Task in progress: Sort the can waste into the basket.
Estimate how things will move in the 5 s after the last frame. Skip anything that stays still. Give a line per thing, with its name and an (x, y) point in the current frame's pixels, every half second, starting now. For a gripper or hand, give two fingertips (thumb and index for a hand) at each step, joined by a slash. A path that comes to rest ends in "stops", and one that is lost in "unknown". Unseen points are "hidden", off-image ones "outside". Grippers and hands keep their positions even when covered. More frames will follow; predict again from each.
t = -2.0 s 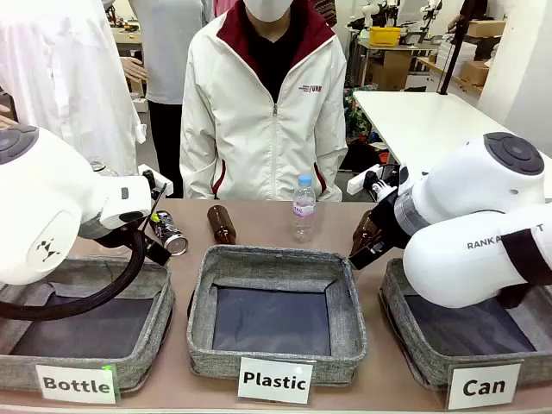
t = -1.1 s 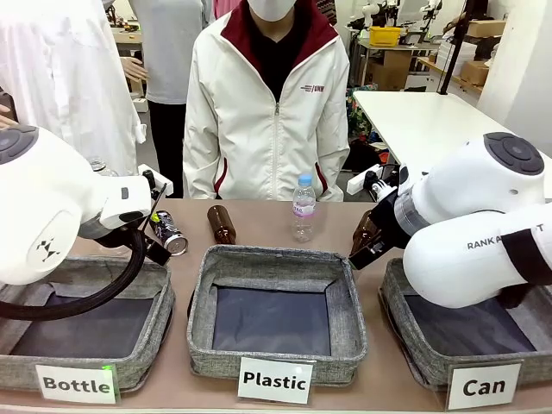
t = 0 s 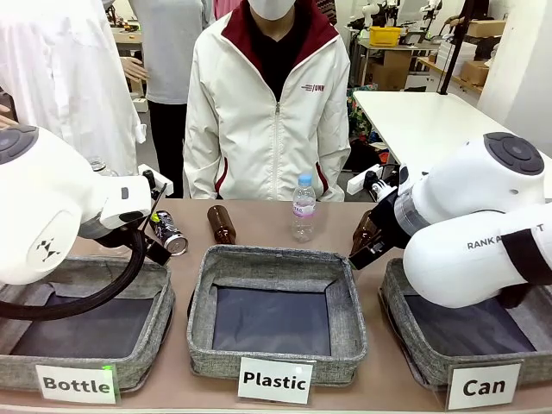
brown glass bottle: (366, 235) (366, 235) (366, 235) (366, 235) (366, 235) (366, 235) (363, 222) (360, 208) (294, 131) (231, 153) (162, 211)
hand on the left: outside outside outside outside outside outside outside outside (256, 152)/(258, 164) (237, 154)/(237, 170) (185, 209)/(148, 217)
hand on the right: outside outside outside outside outside (332, 180)/(338, 185) (339, 192)/(355, 198) (347, 204)/(372, 211) (303, 129)/(295, 142) (264, 140)/(263, 152) (284, 156)/(281, 165)
robot's left gripper: (167, 262)/(136, 242) (163, 235)/(130, 222) outside outside outside outside outside outside outside outside outside
robot's right gripper: (380, 239)/(352, 260) (411, 217)/(379, 225) (537, 217)/(529, 194) outside outside outside (509, 202)/(471, 182) outside/(525, 195) outside outside (531, 213)/(491, 189)

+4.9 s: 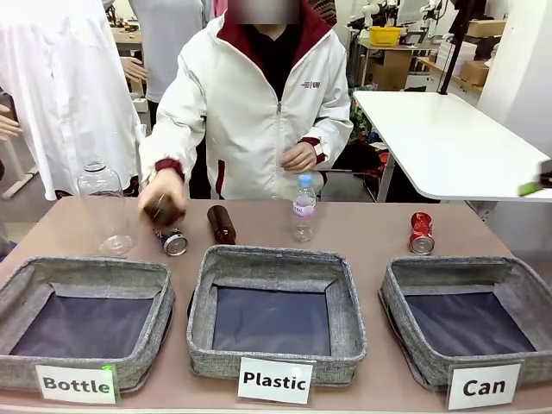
crushed red can: (421, 233) (421, 233) (421, 233) (421, 233) (421, 233) (421, 233) (421, 233) (426, 235) (427, 235) (454, 207) (478, 241)
brown glass bottle: (164, 208) (153, 226) (143, 244) (132, 261) (121, 279) (111, 297) (100, 315) stops
hand on the left: (183, 210)/(145, 217) (191, 209)/(158, 217) (200, 208)/(171, 217) (209, 207)/(185, 217) (217, 207)/(198, 217) (226, 206)/(211, 217) (235, 205)/(224, 216) (235, 226)/(231, 235) (233, 210)/(227, 219) (233, 223)/(226, 232) (262, 205)/(258, 217)
robot's right gripper: outside/(516, 191) (485, 205)/(442, 196) (480, 207)/(438, 202) (452, 217)/(414, 215) (449, 227)/(413, 223) (443, 231)/(409, 227) (426, 235)/(419, 234) (430, 234)/(414, 232) (431, 233)/(415, 231) (460, 186)/(444, 189) (469, 241)/(466, 252)

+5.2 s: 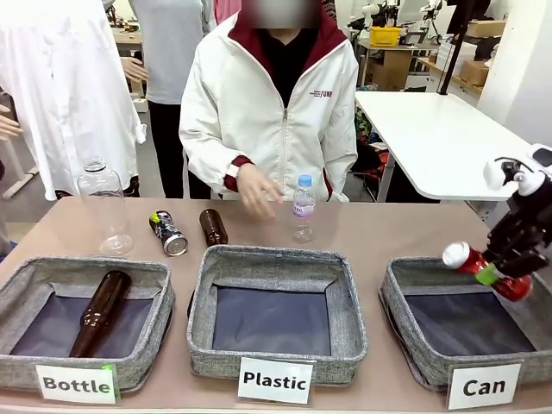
crushed red can: (486, 272) (476, 287) (466, 302) (458, 314) stops
small water bottle with blue cap: (304, 209) (291, 210) (279, 211) (269, 238) (263, 301) (256, 312) stops
hand on the left: (281, 191)/(279, 204) (276, 193)/(272, 211) (271, 196)/(265, 218) (267, 224)/(258, 249) (259, 232)/(252, 248) (250, 171)/(245, 179) (245, 167)/(240, 173) (248, 167)/(243, 173) (252, 169)/(247, 174) (245, 195)/(238, 202) (228, 227)/(216, 238)
robot's left gripper: outside outside outside outside outside outside outside outside outside outside (101, 203)/(55, 221)
robot's right gripper: (478, 267)/(481, 280) (485, 250)/(493, 277) (486, 249)/(491, 274) (490, 242)/(488, 234) (495, 215)/(508, 175) (493, 221)/(502, 184) stops

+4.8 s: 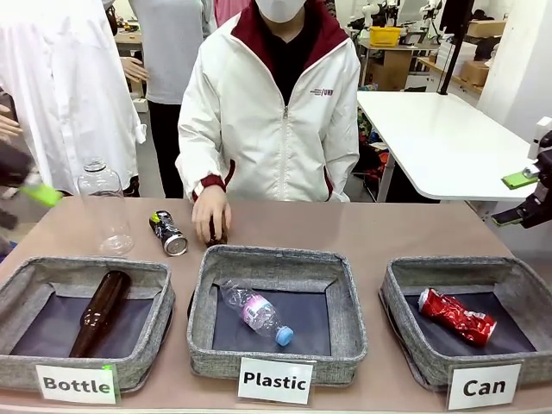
brown glass bottle: (100, 315) (100, 315) (97, 315) (94, 315) (91, 315) stops
brown glass bottle: (214, 231) (213, 231) (187, 259) (161, 287) (135, 315) stops
hand on the left: (229, 228)/(219, 239) (227, 226)/(212, 236) (202, 249)/(183, 263) (176, 273)/(154, 289) (151, 296)/(124, 316) (214, 204)/(201, 215) (252, 148)/(248, 155) outside outside outside outside
robot's left gripper: (47, 202)/(13, 224) (160, 196)/(105, 210) (77, 146)/(22, 171) outside outside outside (63, 198)/outside (111, 211)/(50, 210) (166, 226)/(108, 242) (205, 208)/(157, 226) (196, 204)/(147, 220)

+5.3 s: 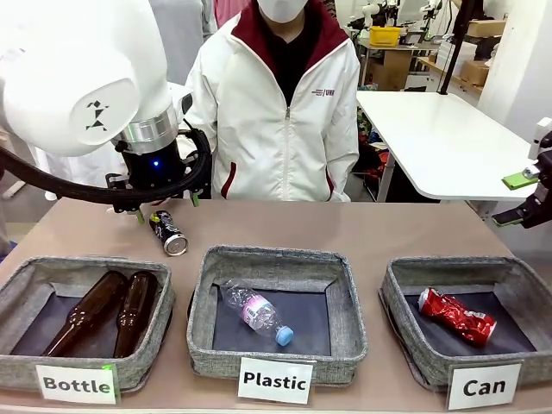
small water bottle with blue cap: (256, 312) (256, 312) (256, 312) (250, 314) (244, 316) stops
large clear plastic bottle: hidden (274, 166) (289, 285) (287, 289) (284, 293) stops
hand on the left: outside (271, 146)/(259, 164) (297, 287)/(273, 300) (274, 233)/(257, 244) (250, 180)/(242, 188) outside outside outside outside outside outside
robot's left gripper: (196, 204)/(147, 220) (196, 205)/(146, 219) (170, 176)/(125, 195) (37, 150)/(17, 188) (60, 159)/(42, 199) (160, 162)/(114, 187) (143, 188)/(95, 205) (153, 191)/(106, 206) (176, 207)/(133, 212) (190, 223)/(153, 229) (191, 233)/(159, 238)

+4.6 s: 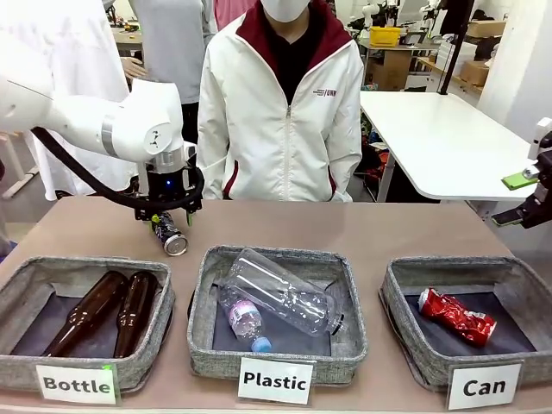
crushed black and green can: (168, 233) (170, 233) (172, 232) (164, 214) (129, 200) (88, 224) (120, 216) (279, 217) (450, 242) (504, 263) (488, 282)
robot's left gripper: (190, 226)/(154, 232) (187, 235)/(165, 239) (179, 236)/(169, 237) (180, 224)/(166, 226) (144, 194)/(127, 193) (96, 232)/(89, 225) (113, 229)/(104, 223) (282, 223)/(278, 210) (488, 250)/(485, 232) (513, 288)/(508, 270) (512, 281)/(498, 246)
robot's right gripper: (495, 222)/(505, 185) (495, 222)/(505, 185) (495, 222)/(505, 185) (495, 222)/(505, 185) (496, 221)/(505, 185) (496, 221)/(505, 185) (495, 222)/(505, 185) outside outside outside outside

